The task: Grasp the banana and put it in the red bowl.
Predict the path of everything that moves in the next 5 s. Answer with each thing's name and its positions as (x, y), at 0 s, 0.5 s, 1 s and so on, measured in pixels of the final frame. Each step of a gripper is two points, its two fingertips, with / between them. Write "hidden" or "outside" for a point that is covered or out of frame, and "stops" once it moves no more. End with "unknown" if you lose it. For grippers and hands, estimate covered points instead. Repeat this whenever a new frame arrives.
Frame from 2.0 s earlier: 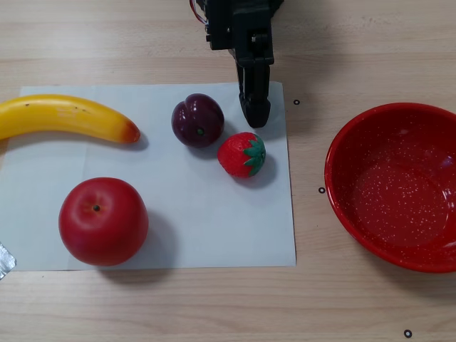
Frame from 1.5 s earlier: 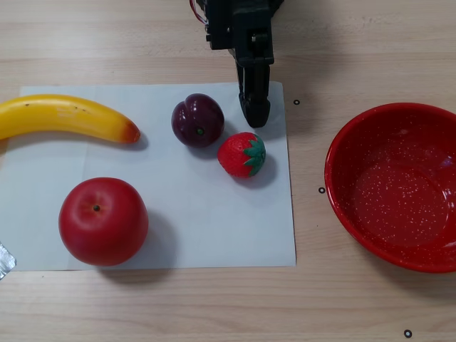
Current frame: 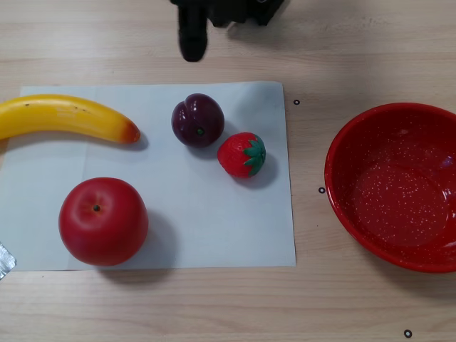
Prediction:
black robot gripper: (194, 55)/(192, 58) (115, 55)/(113, 58) (37, 70)/(34, 74) (40, 74)/(35, 91) (69, 50)/(57, 119) (75, 66)/(63, 140) (77, 82)/(63, 159) (72, 92)/(58, 167) (72, 96)/(60, 162) (65, 96)/(53, 151) (65, 93)/(52, 143)

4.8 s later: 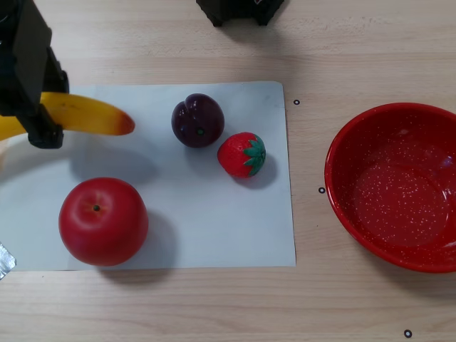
yellow banana: (37, 118) (50, 123) (84, 131) (172, 134) (305, 131) (350, 131) (373, 134) (397, 137) (407, 151) (415, 162) (415, 162)
black robot gripper: (60, 96)/(48, 144) (77, 97)/(68, 151) (111, 100)/(117, 162) (188, 98)/(218, 164) (300, 98)/(353, 150) (340, 99)/(396, 145) (363, 102)/(417, 144) (386, 105)/(437, 143) (399, 101)/(436, 124) (395, 90)/(418, 100) (328, 60)/(337, 64)

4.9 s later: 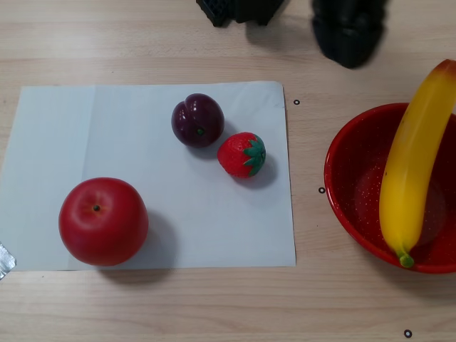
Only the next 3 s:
black robot gripper: (341, 59)/(352, 64) (273, 61)/(278, 66) (264, 90)/(269, 95) (256, 118)/(260, 124) (253, 120)/(256, 125) stops

